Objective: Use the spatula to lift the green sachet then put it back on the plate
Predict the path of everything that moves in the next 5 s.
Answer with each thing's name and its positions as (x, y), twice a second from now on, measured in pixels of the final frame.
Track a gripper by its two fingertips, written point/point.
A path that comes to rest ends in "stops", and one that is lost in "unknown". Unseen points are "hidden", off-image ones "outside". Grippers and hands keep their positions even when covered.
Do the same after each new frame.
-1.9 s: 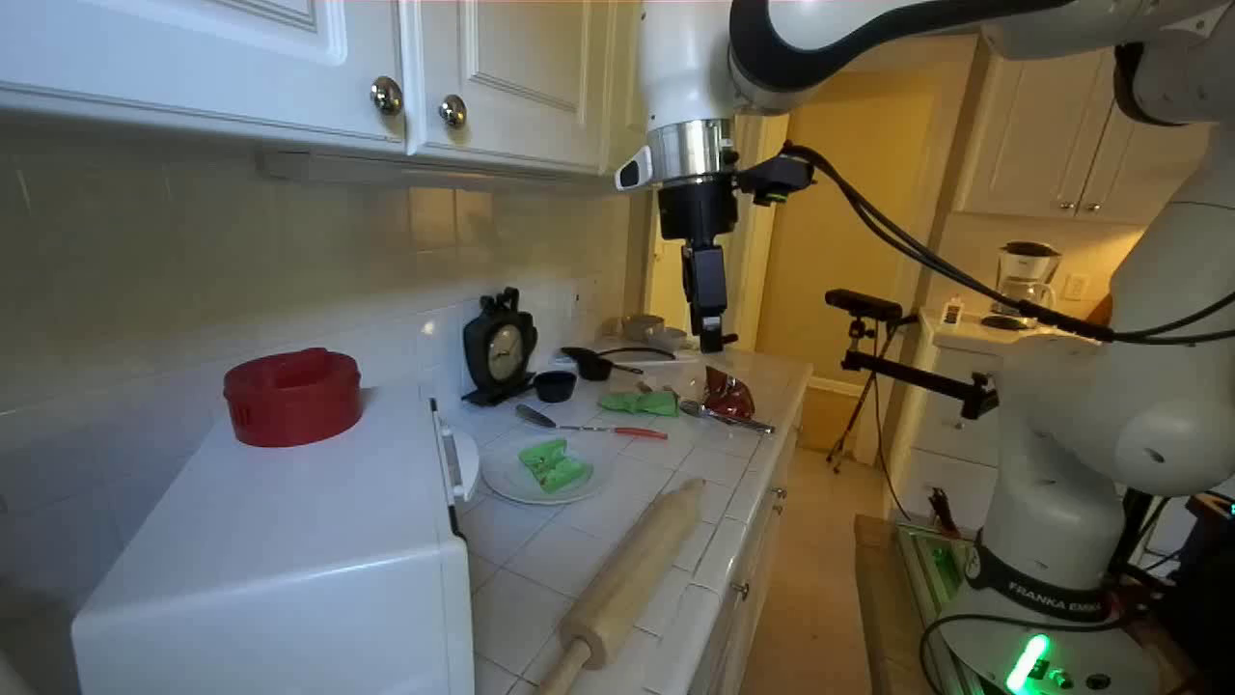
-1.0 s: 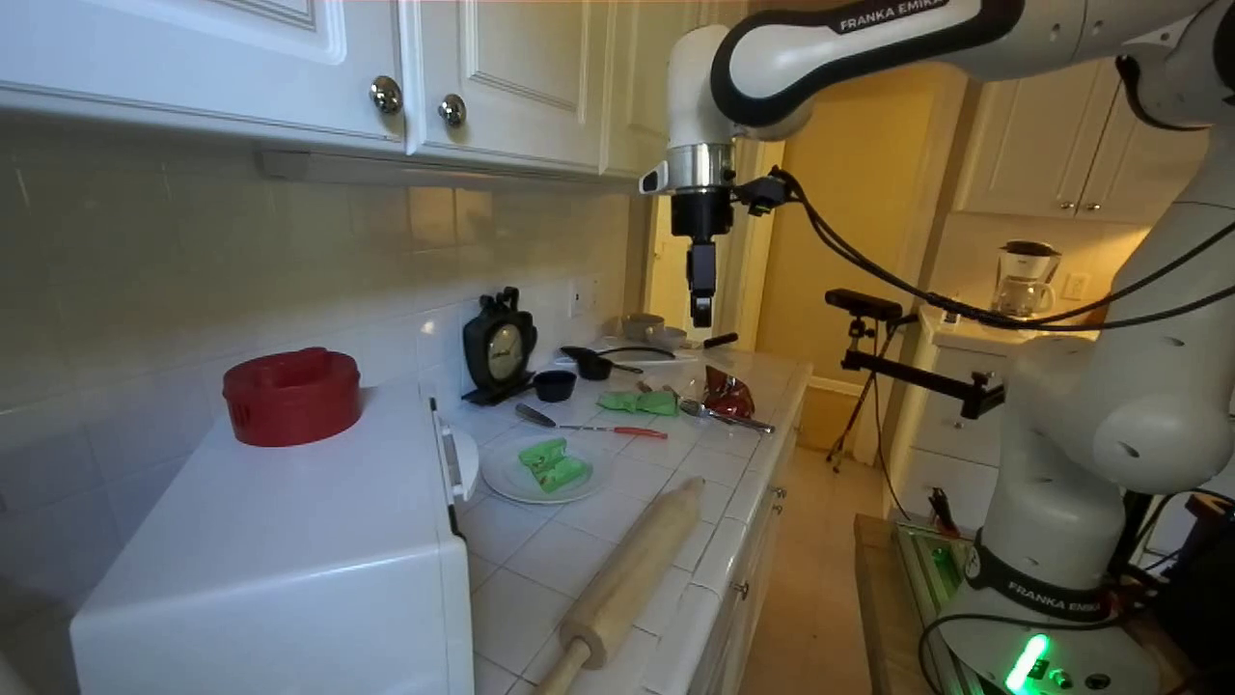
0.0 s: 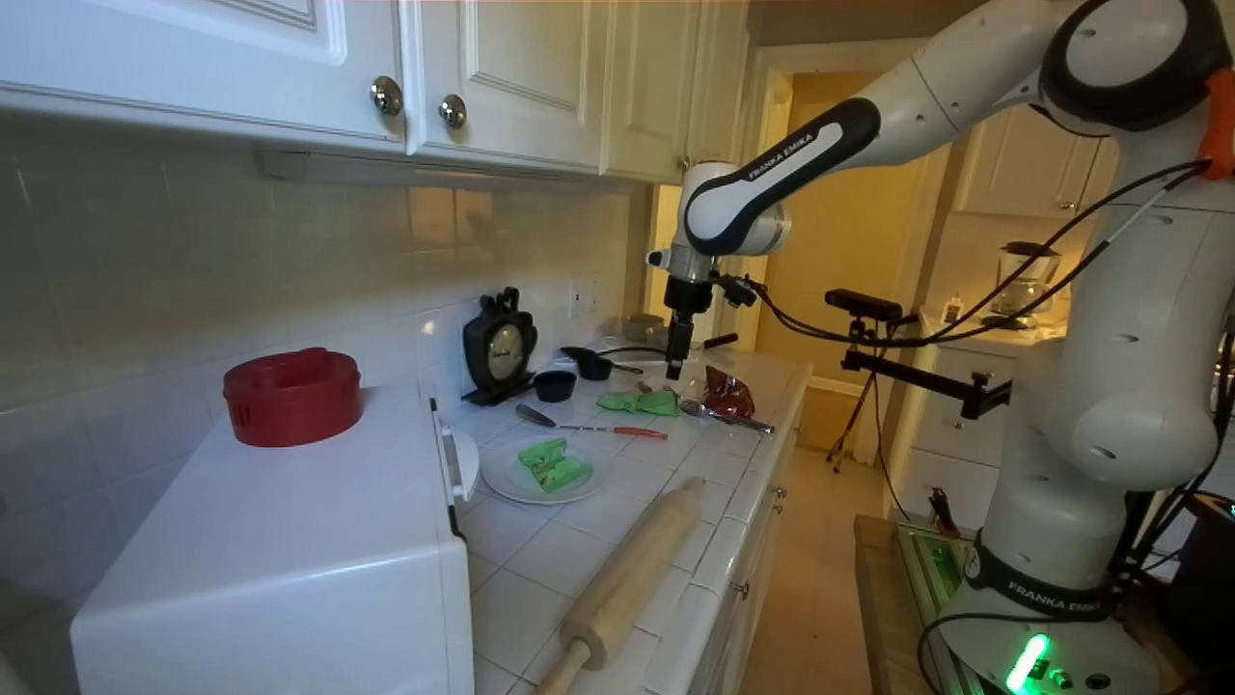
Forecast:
gripper: (670, 363)/(671, 378) (668, 387)/(662, 402) (666, 392)/(654, 405) (666, 392)/(654, 405) (664, 395)/(653, 409) (661, 398)/(649, 413) (657, 403)/(645, 417) (649, 408)/(641, 425) (645, 415)/(640, 433) (644, 422)/(640, 438) (641, 431)/(639, 440)

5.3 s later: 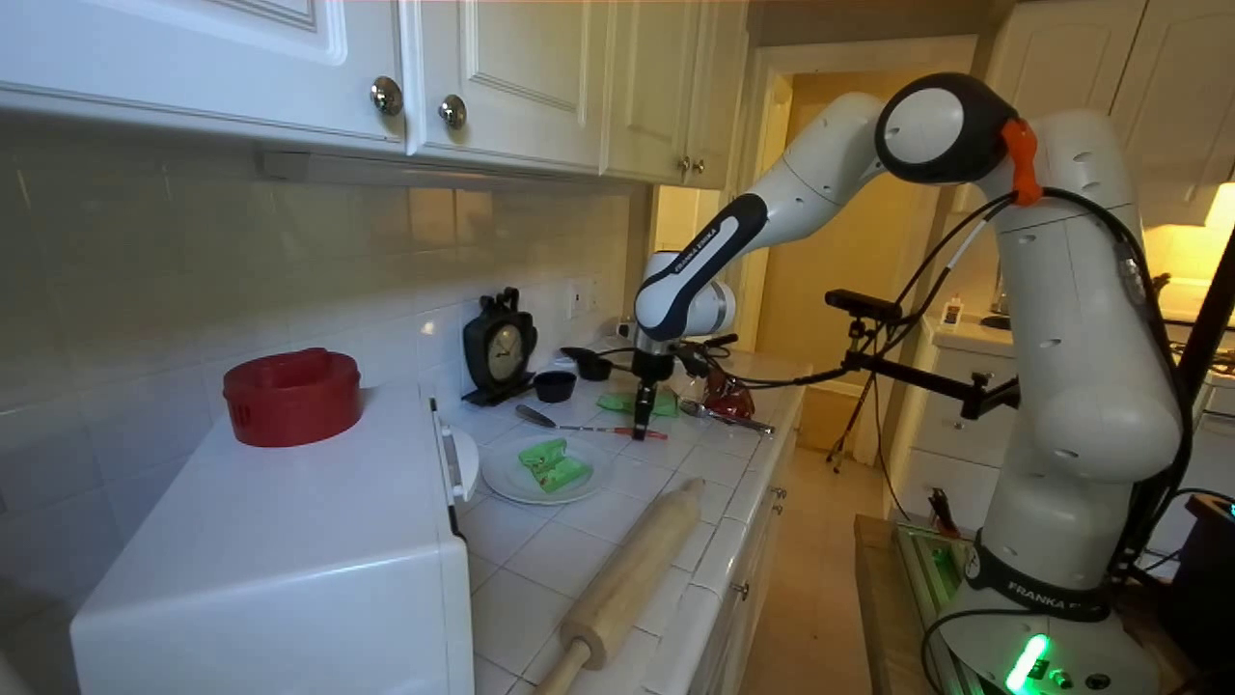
metal spatula with orange handle: (589, 425) (589, 423) (600, 416) (609, 411) (600, 407) (599, 410) (608, 420) (611, 424) (613, 429) stops
gripper: (639, 432)/(638, 439) (638, 433)/(637, 437) (647, 420)/(646, 425) (661, 411)/(661, 417) (652, 403)/(652, 411) (650, 398)/(651, 407) (663, 404)/(665, 414) (667, 407)/(669, 416) (669, 410)/(672, 419) stops

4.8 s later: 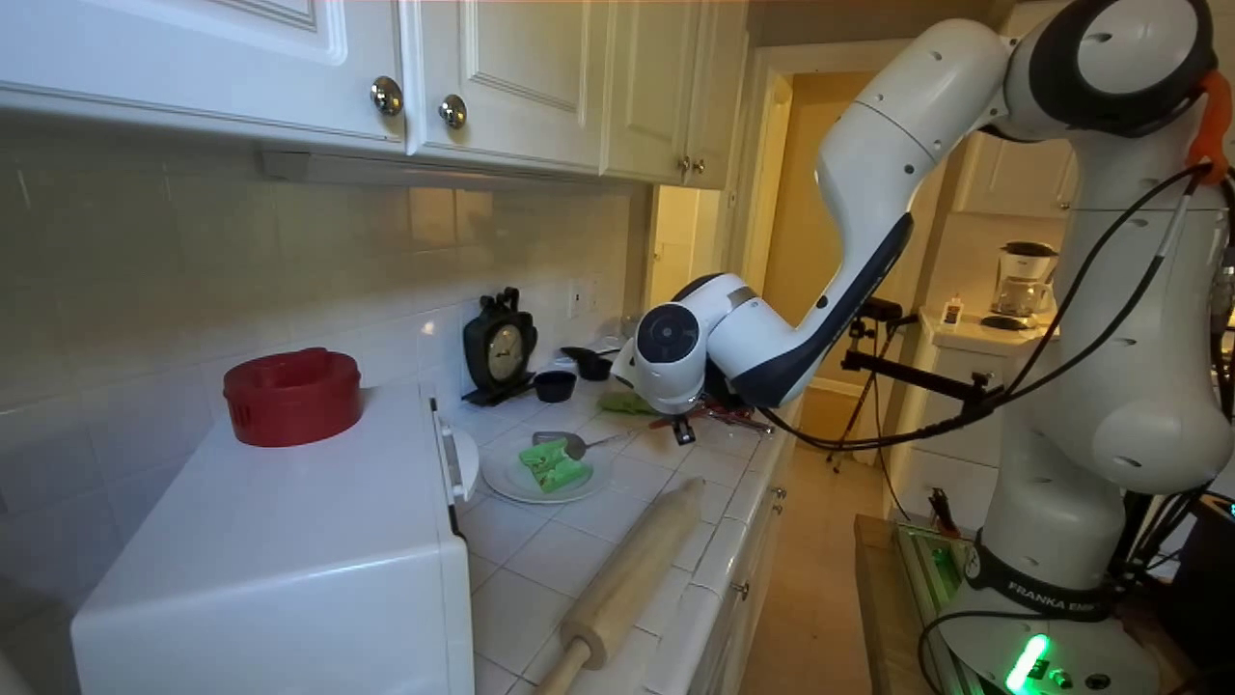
metal spatula with orange handle: (616, 436) (618, 440) (619, 444) (621, 447) (623, 450) (621, 450) (617, 455) (614, 462) stops

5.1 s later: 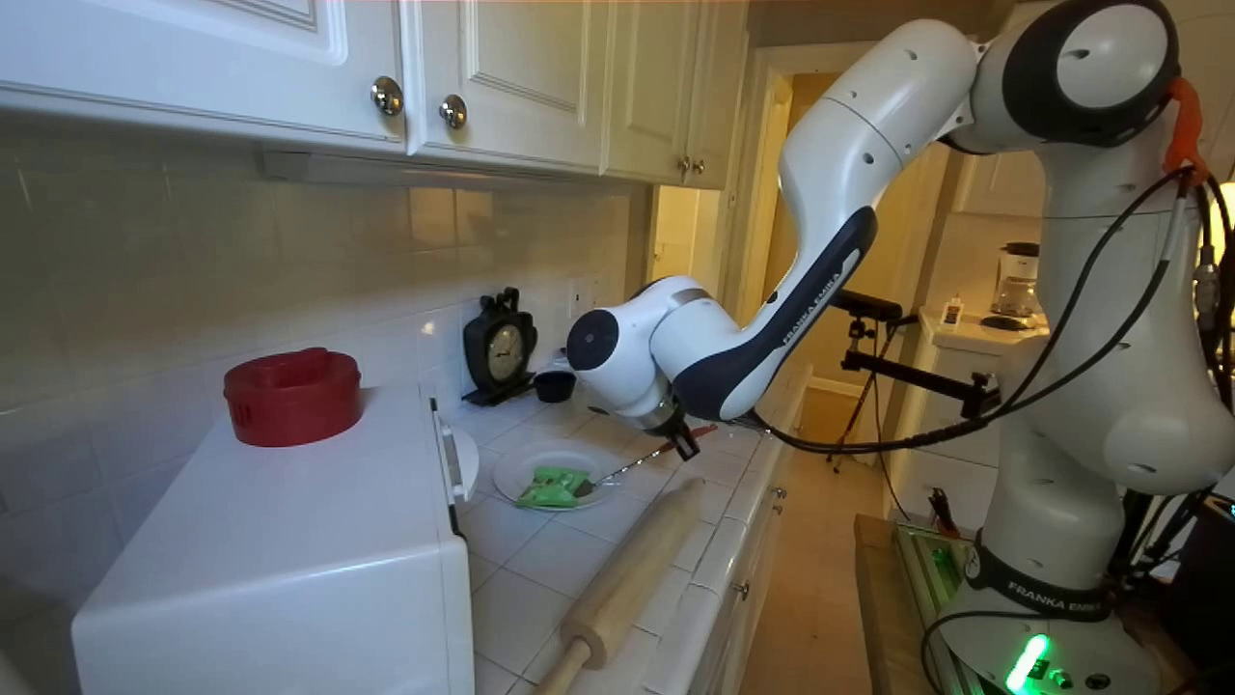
metal spatula with orange handle: (612, 471) (612, 469) (613, 467) (618, 462) (622, 456) (627, 450) (629, 440) (634, 423) (639, 405) (644, 387) (648, 383)
green sachet: (554, 486) (557, 485) (559, 483) (561, 478) (562, 473) (563, 468) (565, 454) (569, 434) (573, 414) (577, 393) (580, 387)
gripper: (682, 435)/(688, 444) (683, 430)/(689, 439) (685, 430)/(691, 438) (684, 423)/(690, 431) (687, 419)/(692, 427) (692, 415)/(697, 423) (696, 407)/(701, 414) (702, 392)/(708, 399) (707, 380)/(713, 386) (712, 364)/(718, 371) (717, 356)/(722, 363)

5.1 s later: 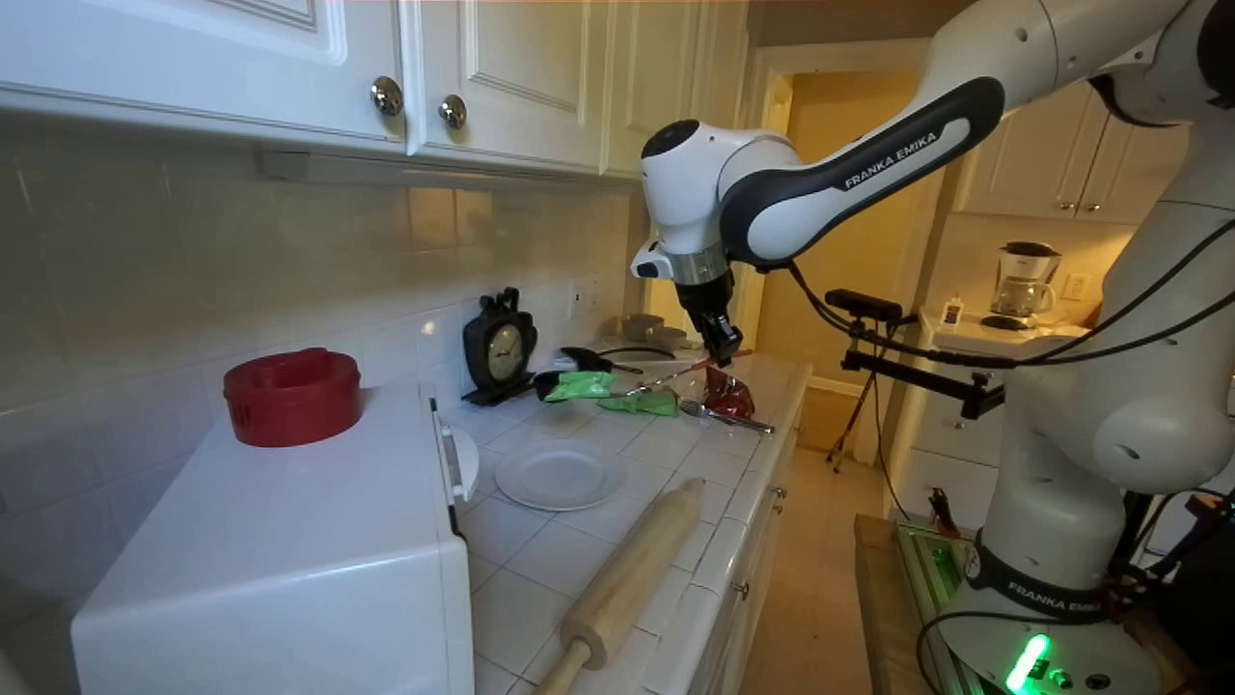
metal spatula with orange handle: (648, 382) (650, 391) (643, 413) (639, 435) (637, 438) (637, 432) (637, 420) (636, 406) (629, 416) (626, 433) (623, 447)
green sachet: (581, 386) (580, 399) (569, 425) (559, 452) (558, 459) (559, 449) (561, 432) (565, 408) (564, 415) (560, 435) (554, 451)
gripper: (717, 358)/(723, 364) (713, 363)/(720, 370) (708, 380)/(715, 387) (701, 398)/(709, 406) (701, 402)/(708, 410) (701, 401)/(709, 409) (704, 388)/(710, 395) (707, 375)/(712, 382) (701, 395)/(705, 403) (697, 420)/(699, 427) (693, 432)/(695, 441)

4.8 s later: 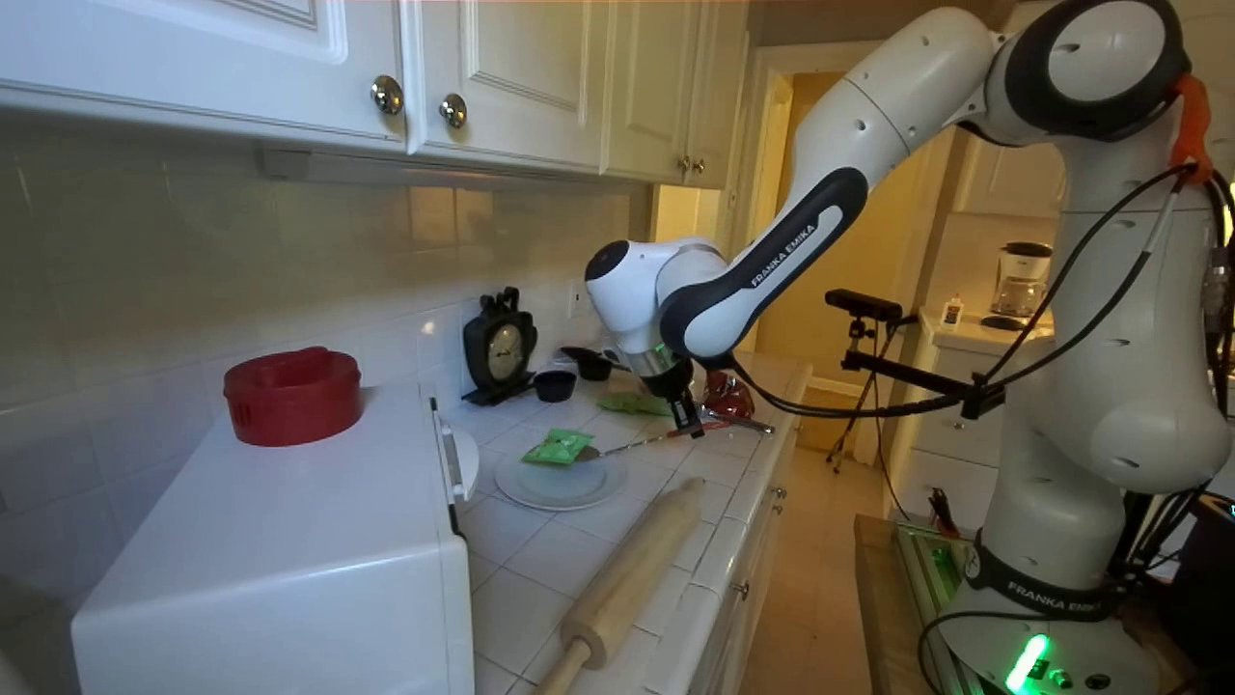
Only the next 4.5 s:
metal spatula with orange handle: (625, 444) (620, 452) (615, 439) (609, 422) (610, 407) (615, 399) (614, 413) (614, 426) stops
gripper: (694, 427)/(697, 435) (687, 436)/(689, 446) (676, 428)/(677, 438) (668, 410)/(668, 421) (671, 398)/(671, 408) (674, 400)/(673, 409) (669, 422)/(666, 430) (664, 433)/(661, 441) (661, 427)/(656, 445) (658, 403)/(659, 438)

